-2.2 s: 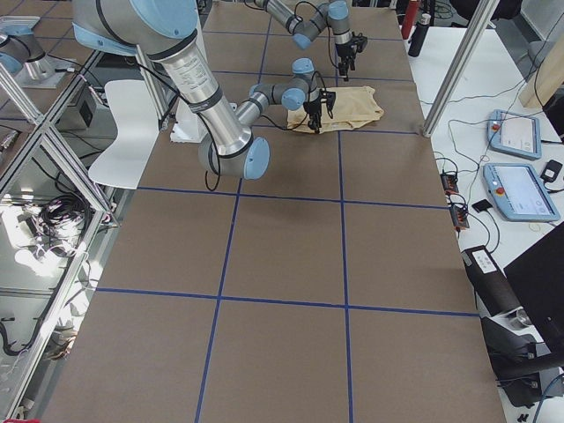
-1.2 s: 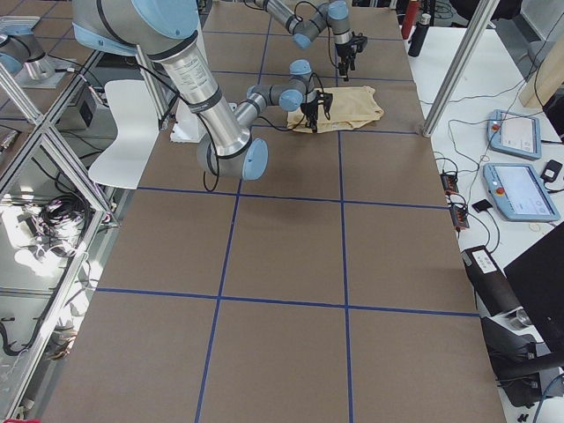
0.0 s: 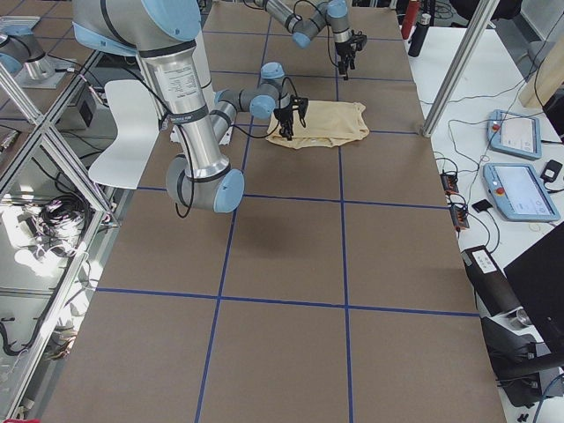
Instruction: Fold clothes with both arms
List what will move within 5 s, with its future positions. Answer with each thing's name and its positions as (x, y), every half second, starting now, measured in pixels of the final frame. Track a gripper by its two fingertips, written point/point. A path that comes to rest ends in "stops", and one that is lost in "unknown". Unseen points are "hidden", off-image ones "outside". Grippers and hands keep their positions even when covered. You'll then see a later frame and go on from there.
robot's left gripper: (352, 70)/(345, 80) (351, 69)/(344, 79) (350, 69)/(344, 79) (350, 69)/(344, 79) (350, 69)/(344, 79) (350, 69)/(344, 79) (350, 69)/(344, 79) (350, 69)/(343, 79) (350, 69)/(343, 79) (349, 68)/(342, 78) (330, 68)/(325, 76)
robot's right gripper: (293, 133)/(291, 141) (305, 122)/(302, 135) (308, 123)/(305, 134) (308, 127)/(306, 137) (308, 128)/(306, 138) (308, 129)/(306, 139) (307, 131)/(306, 140) (307, 136)/(307, 144) (302, 149)/(302, 158) (301, 141)/(301, 151) (297, 136)/(295, 150)

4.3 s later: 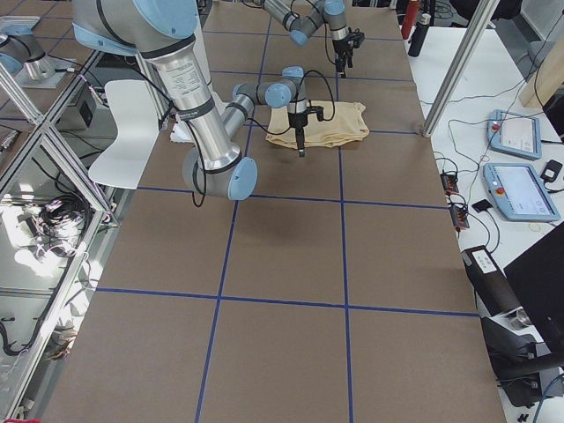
robot's left gripper: (350, 69)/(343, 79) (343, 67)/(337, 75) (314, 76)/(310, 83) (290, 92)/(288, 100) (282, 99)/(280, 105) (278, 102)/(276, 107) stops
robot's right gripper: (301, 148)/(302, 157) (301, 136)/(300, 148) (293, 136)/(291, 151) (292, 136)/(290, 151) (292, 136)/(290, 151) (291, 137)/(289, 152) (290, 136)/(288, 151) (290, 136)/(286, 150) (292, 138)/(288, 150) stops

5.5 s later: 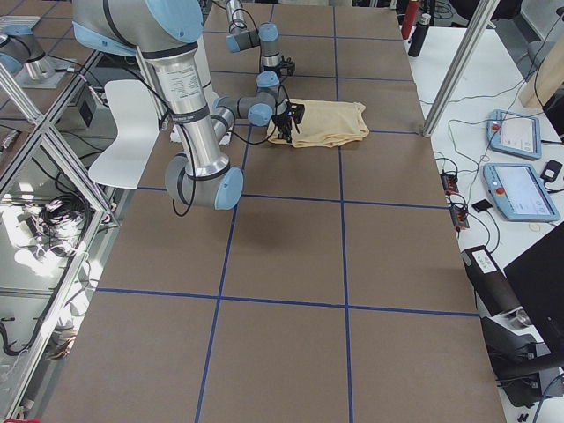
pale yellow shirt: (317, 123) (315, 121) (303, 120) (290, 119) (297, 119) (304, 118) (305, 120) (308, 121) stops
robot's left gripper: (276, 104)/(276, 104) (271, 95)/(271, 95) (249, 82)/(249, 82) (258, 80)/(258, 80) (278, 73)/(277, 73) (299, 77)/(299, 77) (312, 92)/(311, 93) (322, 87)/(321, 90) (332, 68)/(324, 77) stops
robot's right gripper: (290, 142)/(290, 142) (285, 135)/(285, 136) (263, 121)/(263, 121) (269, 121)/(269, 122) (287, 115)/(287, 115) (304, 117)/(304, 117) (317, 127)/(317, 128) (323, 122)/(321, 128) (313, 107)/(307, 121) (299, 114)/(294, 124) (297, 120)/(294, 126)

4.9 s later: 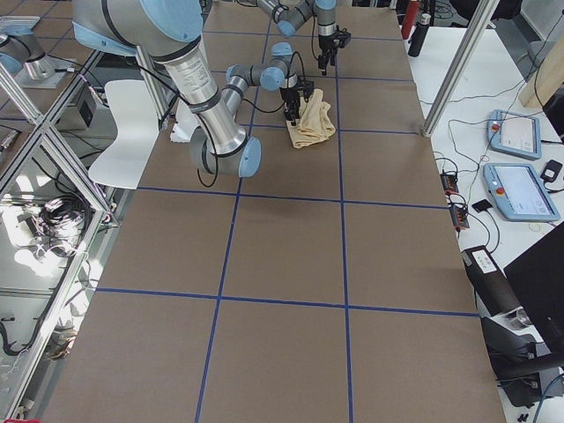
robot's right gripper: (297, 119)/(294, 126) (306, 124)/(306, 124) (340, 128)/(340, 128) (343, 119)/(343, 119) (315, 120)/(313, 125) (307, 119)/(302, 129) (307, 123)/(302, 130) (308, 126)/(307, 127) (323, 124)/(323, 124) (344, 131)/(344, 131) (348, 130)/(348, 130)

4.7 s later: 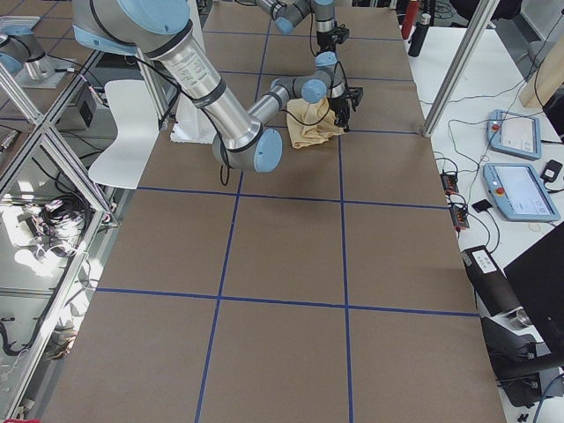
robot's left gripper: (331, 65)/(323, 73) (331, 65)/(323, 73) (331, 65)/(323, 73) (331, 65)/(323, 73) (331, 65)/(323, 73) (331, 65)/(323, 73) (331, 65)/(323, 73) (327, 58)/(319, 67) (330, 36)/(321, 45) (336, 3)/(326, 13) outside/(322, 0)
robot's right gripper: (346, 132)/(346, 132) (348, 125)/(347, 129) (333, 116)/(328, 128) (315, 121)/(310, 130) (315, 126)/(314, 126) (333, 131)/(332, 133) (345, 118)/(342, 129) (352, 118)/(348, 133) (353, 143)/(353, 160) (345, 190)/(351, 211) (312, 252)/(319, 280)

